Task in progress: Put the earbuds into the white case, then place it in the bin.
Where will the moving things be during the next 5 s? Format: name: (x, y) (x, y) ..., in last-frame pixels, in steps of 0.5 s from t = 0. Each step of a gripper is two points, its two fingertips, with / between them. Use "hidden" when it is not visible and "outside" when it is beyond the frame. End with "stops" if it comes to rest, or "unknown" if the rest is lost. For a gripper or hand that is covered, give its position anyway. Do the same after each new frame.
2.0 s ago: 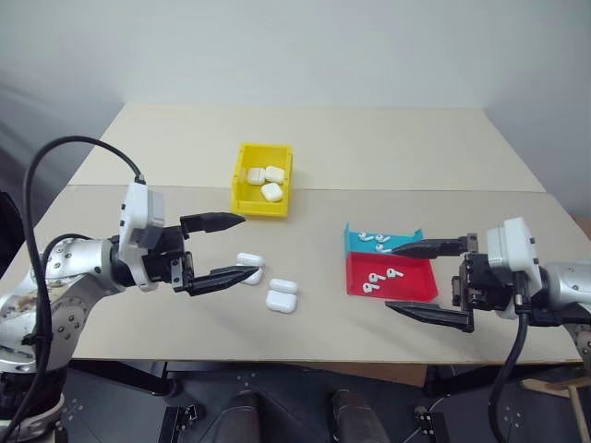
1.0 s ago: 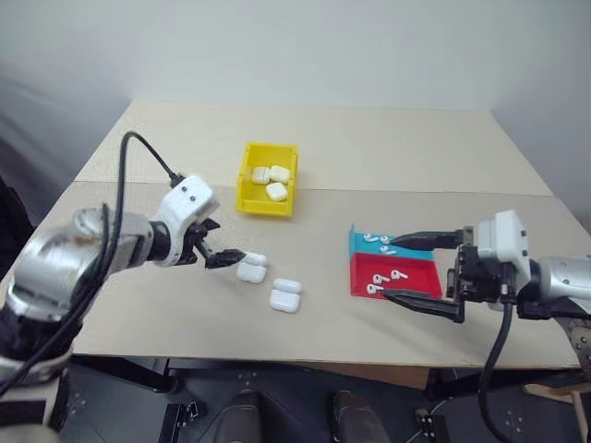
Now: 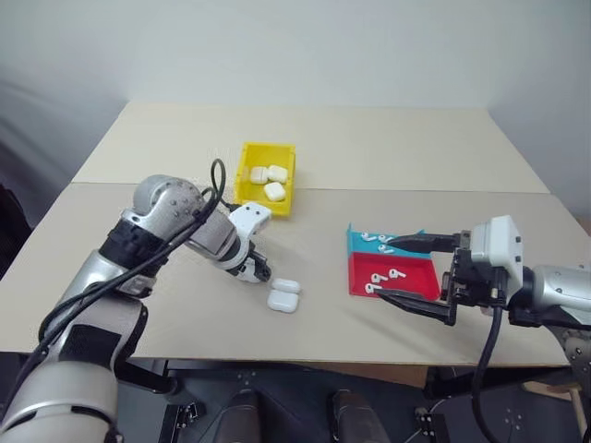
white earbud case: (251, 268) (253, 268) (248, 266) (248, 256) (278, 237) (295, 233) (299, 239) (304, 235) (304, 237) (306, 235) (310, 233)
white earbud: (371, 288) (371, 288) (371, 288) (371, 288) (371, 288) (371, 288) (371, 288) (371, 288) (371, 288) (359, 262) (343, 230)
left gripper: (243, 264)/(269, 275) (242, 269)/(269, 277) (236, 268)/(261, 273) (241, 253)/(261, 265) (283, 226)/(295, 257) (310, 218)/(313, 262) (315, 223)/(316, 269) (319, 219)/(322, 264) (319, 221)/(322, 267) (320, 218)/(324, 264) (323, 217)/(328, 263)
right gripper: (385, 243)/(374, 291) (386, 241)/(371, 288) (385, 241)/(370, 288) (385, 238)/(371, 285) (387, 231)/(373, 277) (389, 236)/(377, 279) (384, 256)/(384, 282) (374, 275)/(366, 295) (371, 281)/(365, 295) (357, 257)/(352, 269) (341, 224)/(335, 237)

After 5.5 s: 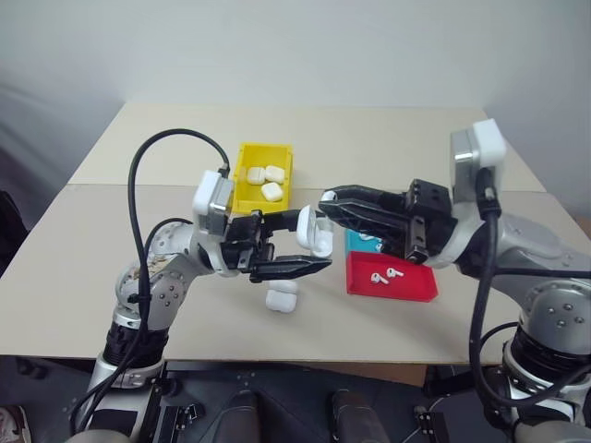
white earbud case: (315, 232) (315, 231) (315, 231) (309, 228) (299, 226) (296, 227) (294, 229) (294, 230) (294, 230) (296, 229) (307, 221)
white earbud: (328, 197) (325, 209) (324, 218) (317, 219) (306, 217) (302, 218) (300, 221) (300, 221) (300, 221) (302, 220) (315, 212)
white earbud: hidden hidden (383, 238) hidden (383, 238) hidden hidden hidden hidden (377, 226) (385, 201)
left gripper: (326, 215)/(332, 261) (328, 215)/(333, 261) (330, 215)/(333, 260) (323, 212)/(327, 257) (312, 209)/(319, 254) (308, 209)/(316, 254) (306, 212)/(315, 258) (306, 212)/(314, 258) (306, 212)/(314, 258) (308, 212)/(316, 257) (321, 205)/(326, 250)
right gripper: (325, 191)/(319, 205) (326, 195)/(317, 219) (329, 195)/(318, 230) (362, 192)/(351, 222) (381, 221)/(385, 235) (379, 232)/(386, 244) (375, 234)/(381, 245) (375, 235)/(379, 243) (375, 234)/(378, 240) (378, 223)/(377, 230) (387, 194)/(384, 204)

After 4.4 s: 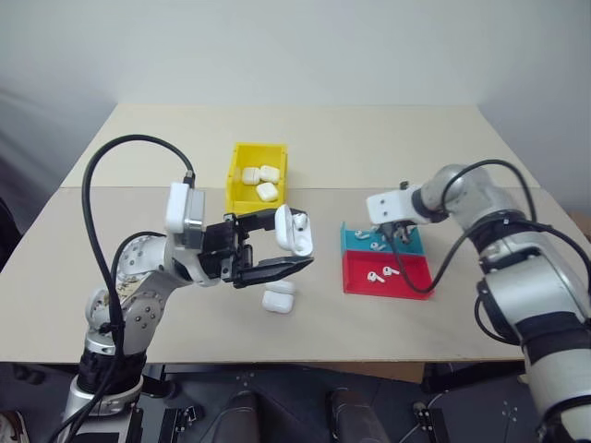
white earbud case: (294, 230) (305, 223) (318, 212) (329, 208) (331, 209) (331, 209) (331, 209) (339, 218) (344, 226) (330, 203) (270, 151)
white earbud: (300, 221) (312, 214) (325, 204) (336, 199) (337, 201) (337, 201) (337, 201) (345, 211) hidden hidden hidden
white earbud: (376, 228) (383, 210) (392, 162) (355, 193) (340, 215) (339, 217) (338, 219) (346, 228) hidden hidden hidden
left gripper: (306, 212)/(314, 258) (318, 207)/(323, 252) (331, 197)/(336, 241) (341, 193)/(345, 234) (343, 195)/(347, 236) (343, 195)/(347, 236) (343, 195)/(347, 236) (348, 202)/(354, 243) (350, 207)/(357, 246) (329, 189)/(341, 221) (259, 147)/(281, 156)
right gripper: (377, 225)/(377, 232) (384, 205)/(382, 214) (399, 153)/(394, 162) (361, 184)/(355, 194) (343, 205)/(336, 214) (350, 203)/(344, 217) (358, 200)/(352, 220) (323, 204)/(319, 217) (314, 219)/(313, 225) (339, 204)/(337, 209) (341, 193)/(339, 197)

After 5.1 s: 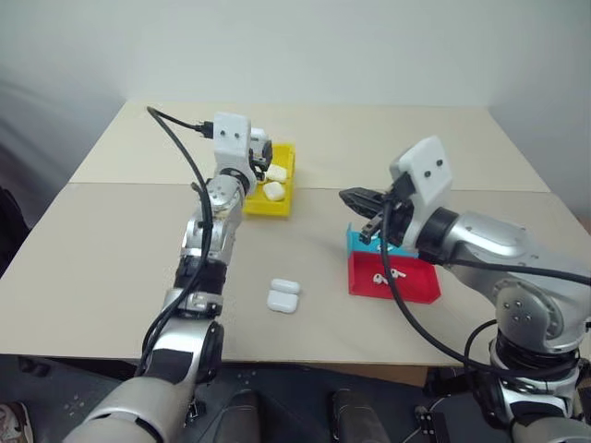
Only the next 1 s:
white earbud case: (258, 141) hidden (257, 197)
left gripper: (245, 138)/(270, 143) (242, 167)/(281, 164) (249, 176)/(280, 209)
right gripper: (342, 191)/(339, 195) (341, 186)/(338, 190) (337, 231)/(334, 234)

